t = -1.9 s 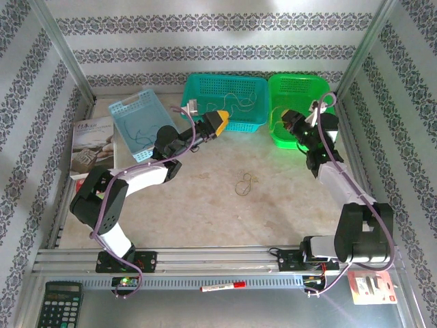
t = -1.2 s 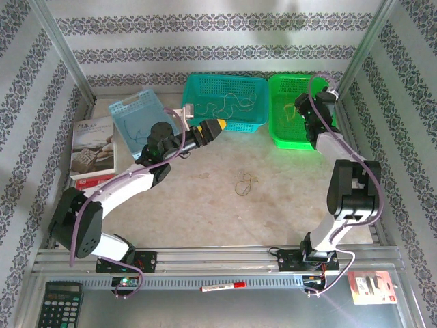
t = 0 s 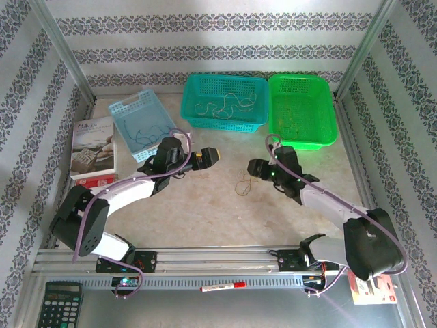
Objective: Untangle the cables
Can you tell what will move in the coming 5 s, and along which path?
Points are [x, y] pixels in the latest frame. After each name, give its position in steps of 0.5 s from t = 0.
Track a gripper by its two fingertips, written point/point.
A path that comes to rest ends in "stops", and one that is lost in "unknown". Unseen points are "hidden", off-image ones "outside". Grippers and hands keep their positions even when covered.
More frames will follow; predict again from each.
yellow cable: [244, 184] [239, 178] [234, 171] [230, 166] [228, 164] [228, 163] [233, 164] [233, 165] [230, 160] [226, 152] [227, 151]
yellow cable: [244, 184] [239, 179] [234, 173] [230, 168] [228, 166] [228, 165] [233, 167] [233, 168] [230, 166] [229, 162] [229, 160]
robot's left gripper: [202, 157]/[218, 154] [203, 160]/[219, 157] [203, 160]/[219, 157] [207, 157]/[221, 153] [214, 158]/[222, 155] [219, 162]/[224, 161] [223, 163]/[223, 163] [221, 151]/[221, 151] [222, 149]/[222, 149] [222, 145]/[222, 145] [223, 142]/[223, 142]
robot's right gripper: [251, 164]/[262, 167] [248, 179]/[258, 182] [244, 169]/[244, 169] [236, 160]/[236, 159] [236, 154]/[236, 154] [235, 153]/[236, 153] [238, 156]/[238, 156] [245, 167]/[248, 168] [244, 146]/[251, 147] [226, 128]/[233, 131] [220, 130]/[221, 131]

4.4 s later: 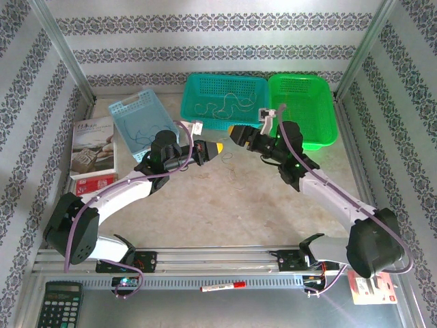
yellow cable: [226, 152] [227, 151] [224, 143] [218, 130] [215, 121] [224, 118] [239, 112] [239, 116] [230, 121] [220, 122] [232, 119]
yellow cable: [229, 162] [229, 160] [227, 154] [223, 144] [221, 139] [229, 138] [243, 133] [244, 135] [235, 140] [225, 142] [224, 154]
robot's left gripper: [222, 146]/[222, 146] [223, 142]/[223, 142] [220, 140]/[226, 142] [221, 141]/[229, 144] [225, 143]/[228, 144] [224, 155]/[224, 155] [220, 164]/[221, 164] [218, 155]/[227, 159] [221, 151]/[231, 158] [227, 156]/[236, 163] [232, 158]/[232, 158]
robot's right gripper: [229, 129]/[237, 131] [220, 130]/[223, 132] [218, 121]/[218, 121] [216, 103]/[216, 103] [216, 96]/[216, 96] [227, 90]/[227, 90] [250, 83]/[250, 83] [247, 89]/[247, 89] [233, 94]/[233, 94] [222, 96]/[222, 96] [231, 88]/[231, 88]

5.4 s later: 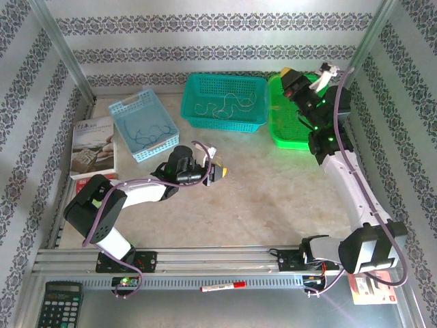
yellow cable: [274, 101] [284, 109] [286, 113] [287, 117] [289, 121] stops
yellow cable: [221, 164] [221, 166] [222, 164] [224, 161] [225, 159] [225, 158] [226, 156] [227, 152] [235, 145] [230, 149] [226, 150]
robot's left gripper: [226, 170]/[226, 170] [224, 171]/[225, 171] [226, 165]/[226, 165] [228, 165]/[228, 165] [233, 168]/[233, 168] [235, 167]/[235, 167] [236, 167]/[236, 167] [231, 165]/[236, 168] [213, 147]/[219, 148] [219, 131]/[220, 127] [226, 134]/[227, 130]
robot's right gripper: [283, 70]/[283, 70] [300, 84]/[300, 84] [300, 78]/[310, 87] [266, 100]/[275, 106] [241, 142]/[248, 141] [230, 157]/[235, 155] [228, 155]/[232, 155] [231, 151]/[231, 151] [242, 142]/[242, 142] [235, 145]/[235, 145] [232, 147]/[232, 147]

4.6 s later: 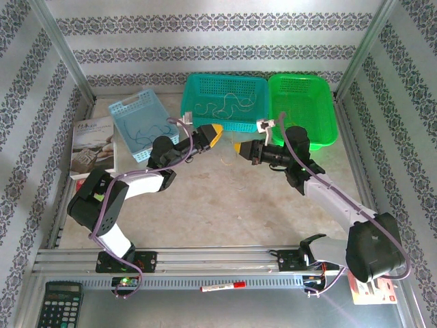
yellow cable: [228, 150] [226, 150] [228, 152] [233, 159] [259, 136] [289, 113] [287, 123] stops
white cable: [238, 180] [238, 180] [238, 180] [238, 180] [238, 180] [238, 180] [238, 180] [238, 180] [238, 178] [236, 172] [231, 149]
robot's left gripper: [221, 132]/[222, 128] [227, 134]/[227, 131] [225, 123]/[225, 123] [226, 112]/[226, 112] [217, 113]/[218, 110] [205, 134]/[215, 132] [198, 144]/[212, 144] [195, 153]/[211, 152] [194, 154]/[210, 152] [193, 155]/[209, 154] [196, 159]/[212, 158]
robot's right gripper: [234, 146]/[235, 146] [232, 146]/[232, 146] [233, 150]/[233, 150] [232, 160]/[232, 160] [262, 128]/[262, 128] [298, 107]/[303, 113] [285, 112]/[294, 119] [244, 162]/[255, 164] [240, 177]/[247, 178] [240, 161]/[240, 161] [239, 144]/[239, 144]

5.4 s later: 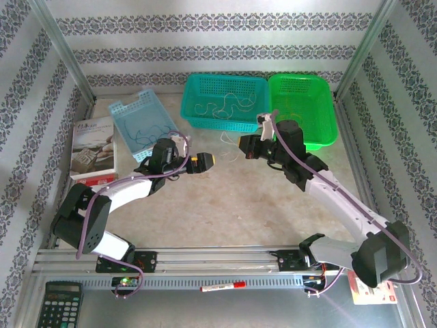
white cable: [229, 146] [228, 145] [224, 147] [225, 146] [251, 142] [249, 141] [246, 134] [256, 109] [223, 79] [231, 80] [230, 95]
robot's left gripper: [198, 160]/[214, 159] [205, 160]/[220, 160] [210, 157]/[224, 158] [217, 158]/[219, 158] [213, 159]/[213, 159] [196, 147]/[196, 147] [181, 145]/[182, 145] [180, 146]/[193, 144] [172, 144]/[190, 143] [168, 146]/[186, 144] [168, 147]/[186, 145]
robot's right gripper: [238, 140]/[238, 140] [236, 139]/[237, 139] [232, 141]/[232, 141] [232, 139]/[232, 139] [282, 124]/[282, 125] [300, 131]/[300, 132] [302, 125]/[302, 126] [264, 79]/[265, 79] [257, 35]/[257, 35] [244, 46]/[244, 46] [233, 75]/[246, 83]

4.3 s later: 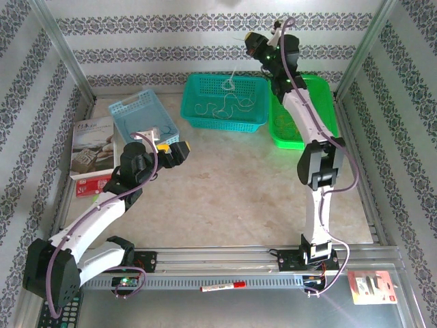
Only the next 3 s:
white cable: [231, 74] [230, 89] [230, 104] stops
robot's left gripper: [169, 146]/[187, 144] [168, 147]/[186, 144] [164, 145]/[184, 143] [142, 139]/[166, 137] [128, 148]/[154, 148] [126, 159]/[149, 158] [129, 151]/[153, 152]
robot's right gripper: [248, 35]/[248, 35] [234, 62]/[244, 69] [242, 76]/[259, 83] [274, 130]/[297, 135] [290, 146]/[314, 151] [287, 153]/[311, 156] [286, 148]/[309, 149]

